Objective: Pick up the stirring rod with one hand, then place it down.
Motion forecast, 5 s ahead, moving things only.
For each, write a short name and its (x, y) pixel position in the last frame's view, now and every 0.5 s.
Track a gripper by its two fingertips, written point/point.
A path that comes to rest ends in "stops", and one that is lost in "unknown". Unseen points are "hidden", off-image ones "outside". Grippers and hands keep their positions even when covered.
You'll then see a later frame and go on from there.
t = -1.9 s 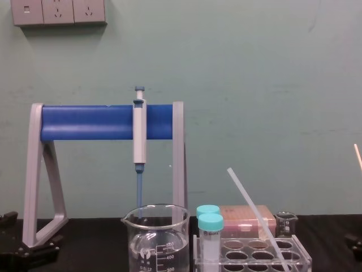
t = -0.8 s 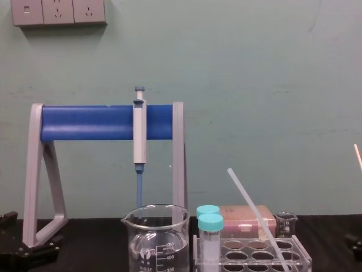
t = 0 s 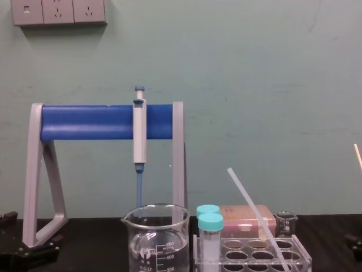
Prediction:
right gripper: (350, 239)/(361, 210) (339, 223)/(361, 194) (307, 213)/(335, 184) (283, 210)/(308, 181) (260, 209)/(281, 181) (238, 207)/(258, 178) (230, 206)/(250, 177) (230, 204)/(248, 178) (234, 199)/(245, 183) (238, 194)/(244, 187) (240, 193)/(243, 189)

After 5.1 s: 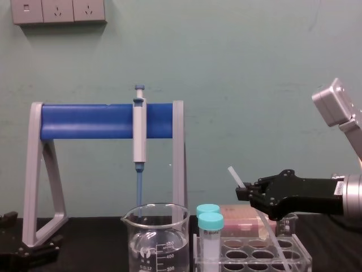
translucent white stirring rod: (263, 222) (264, 196) (268, 151) (283, 138) (291, 137) (293, 143) (294, 150) stops
right gripper: (240, 193)/(243, 189) (243, 164)/(247, 160) (251, 117)/(255, 114) (271, 103)/(277, 99) (280, 101)/(286, 97) (282, 107)/(288, 103) (283, 113)/(289, 109) stops

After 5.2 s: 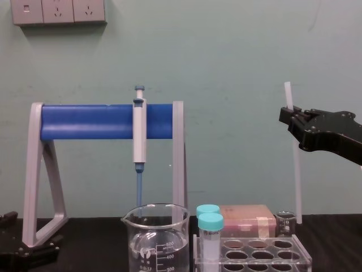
translucent white stirring rod: (295, 152) (295, 152) (295, 152) (292, 153) (284, 161) (275, 172) (267, 184) (269, 195) (272, 206) (274, 212) (273, 217)
right gripper: (284, 116)/(290, 112) (284, 116)/(290, 112) (284, 116)/(290, 112) (279, 118)/(285, 114) (271, 126)/(277, 123) (262, 138)/(268, 134) (254, 149)/(260, 146) (255, 161)/(261, 157) (258, 171)/(264, 168) (260, 178)/(265, 175) (257, 181)/(267, 175)

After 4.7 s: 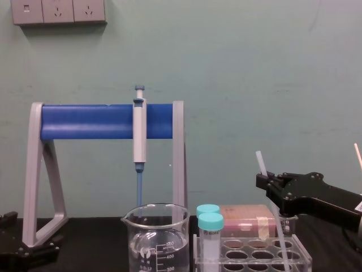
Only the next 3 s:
translucent white stirring rod: (275, 215) (271, 218) (268, 220) (266, 221) stops
right gripper: (260, 181)/(266, 177) (255, 181)/(268, 173) (250, 181)/(270, 168) (245, 179)/(273, 161) (245, 161)/(279, 141) (281, 164)/(321, 151) (303, 166)/(346, 158)

